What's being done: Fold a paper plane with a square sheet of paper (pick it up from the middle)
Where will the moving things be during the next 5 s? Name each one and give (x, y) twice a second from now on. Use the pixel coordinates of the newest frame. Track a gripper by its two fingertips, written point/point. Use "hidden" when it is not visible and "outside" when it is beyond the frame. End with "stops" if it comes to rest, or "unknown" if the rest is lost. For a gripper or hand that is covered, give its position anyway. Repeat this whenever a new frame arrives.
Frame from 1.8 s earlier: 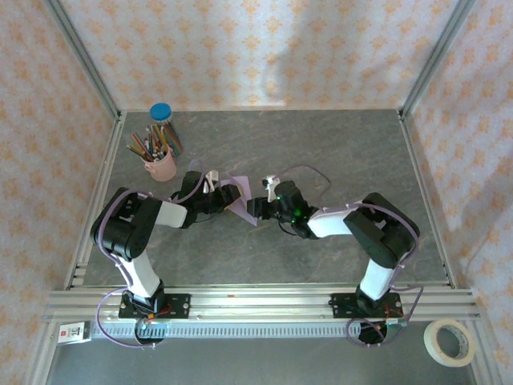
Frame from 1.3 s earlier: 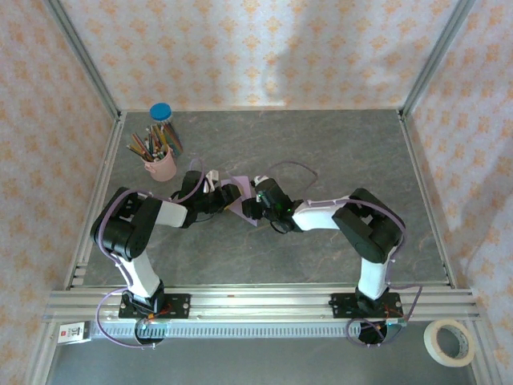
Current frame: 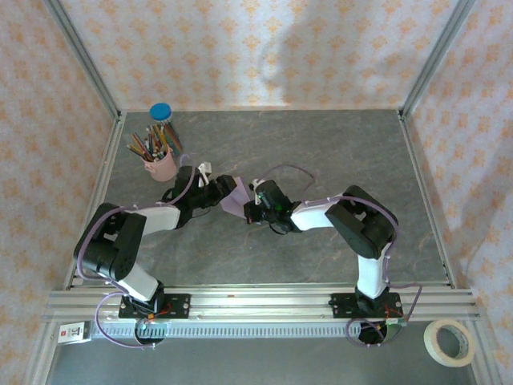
robot's left gripper: (228, 190)/(236, 183) (230, 193)/(235, 188) (237, 193)/(238, 192) (239, 195)/(240, 195) stops

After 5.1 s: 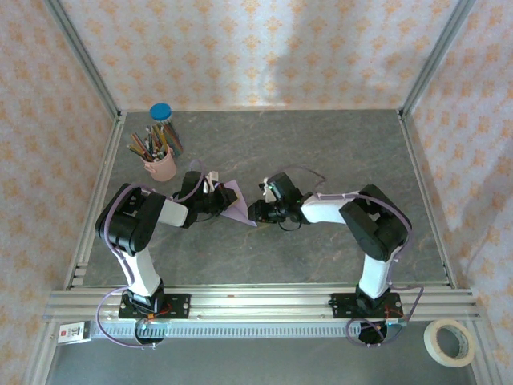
robot's right gripper: (249, 216)/(254, 216) (251, 219)/(253, 219) (251, 219)/(253, 219) (251, 219)/(253, 219) (248, 216)/(255, 217) (241, 202)/(244, 202) (239, 210)/(239, 210) (240, 212)/(241, 212) (242, 214)/(242, 214) (248, 221)/(248, 221) (251, 225)/(251, 225)

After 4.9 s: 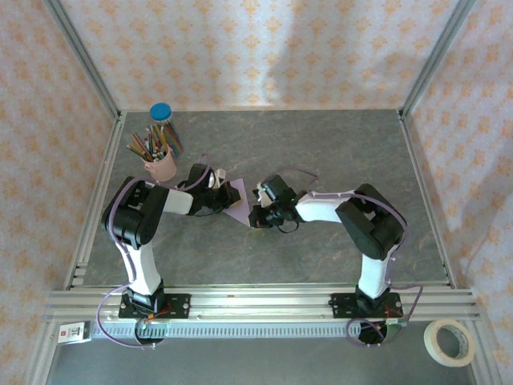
robot's left gripper: (241, 199)/(241, 199) (241, 199)/(241, 199) (241, 199)/(241, 199) (241, 199)/(241, 199) (240, 200)/(241, 200) (241, 199)/(241, 199) (242, 198)/(242, 198) (240, 197)/(240, 197) (240, 201)/(240, 200) (228, 185)/(228, 185) (226, 183)/(227, 183)

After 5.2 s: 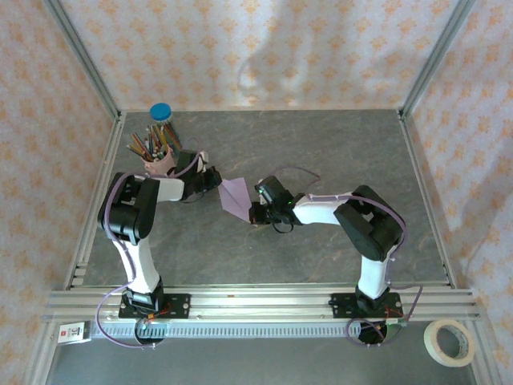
purple folded paper: (236, 199) (237, 198) (237, 198) (237, 198) (238, 195) (237, 163) (237, 161) (236, 160) (239, 159) (232, 148) (228, 156)
robot's left gripper: (219, 179)/(220, 179) (214, 167)/(218, 165) (203, 173)/(217, 164) (202, 183)/(218, 172) (206, 179)/(220, 169) (227, 168)/(233, 161) (237, 166)/(239, 161) (239, 166)/(240, 164) (239, 166)/(239, 165) (236, 154)/(237, 154) (232, 167)/(234, 168)
robot's right gripper: (253, 218)/(253, 218) (249, 213)/(253, 213) (254, 186)/(264, 187) (246, 192)/(250, 192) (247, 189)/(247, 189) (246, 159)/(246, 159) (245, 158)/(245, 158) (244, 159)/(244, 159) (247, 154)/(251, 157) (277, 148)/(287, 153) (295, 153)/(307, 159)

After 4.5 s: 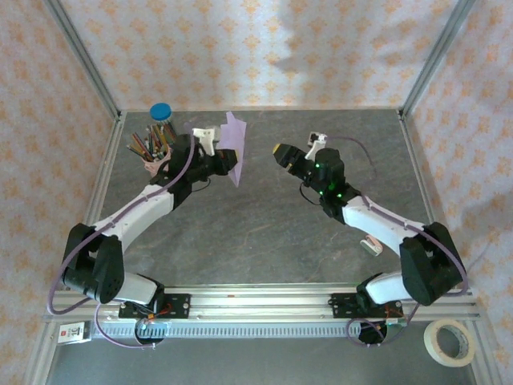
purple folded paper: (232, 148) (228, 156) (224, 165) (228, 174) (234, 183) (240, 188) (246, 193) stops
robot's left gripper: (236, 154)/(237, 154) (233, 167)/(234, 167) (228, 178)/(229, 179) (229, 189)/(231, 191) (231, 192)/(237, 195) (239, 190)/(250, 194) (244, 184)/(260, 185) (235, 192)/(248, 188) (232, 194)/(244, 190) stops
robot's right gripper: (276, 148)/(286, 153) (295, 153)/(307, 159) (304, 155)/(317, 163) (303, 158)/(316, 166) (301, 161)/(313, 169) (300, 160)/(314, 169) (300, 162)/(318, 173) (292, 163)/(309, 173) (286, 166)/(302, 176) (271, 182)/(282, 190) (258, 198)/(264, 204)

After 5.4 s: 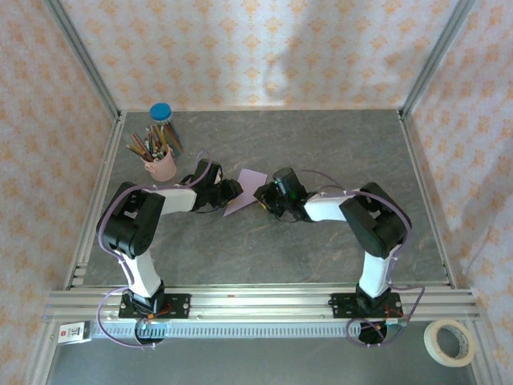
purple folded paper: (245, 191) (245, 191) (245, 191) (256, 189) (263, 188) (264, 188) (265, 188) (266, 188) (269, 191) (273, 196) (273, 198)
robot's left gripper: (234, 197)/(241, 192) (234, 197)/(241, 192) (234, 197)/(241, 191) (227, 188)/(247, 181) (239, 193)/(261, 202) (249, 201)/(263, 213) (255, 200)/(262, 208) (257, 202)/(261, 206) (261, 204)/(261, 204) (263, 209)/(263, 209) (265, 210)/(265, 210)
robot's right gripper: (255, 196)/(260, 200) (254, 198)/(257, 202) (254, 199)/(254, 199) (262, 192)/(262, 192) (271, 194)/(271, 194) (271, 193)/(271, 193) (271, 195)/(271, 195) (271, 195)/(271, 195) (279, 186)/(285, 196) (292, 181)/(301, 192) (295, 187)/(305, 198)

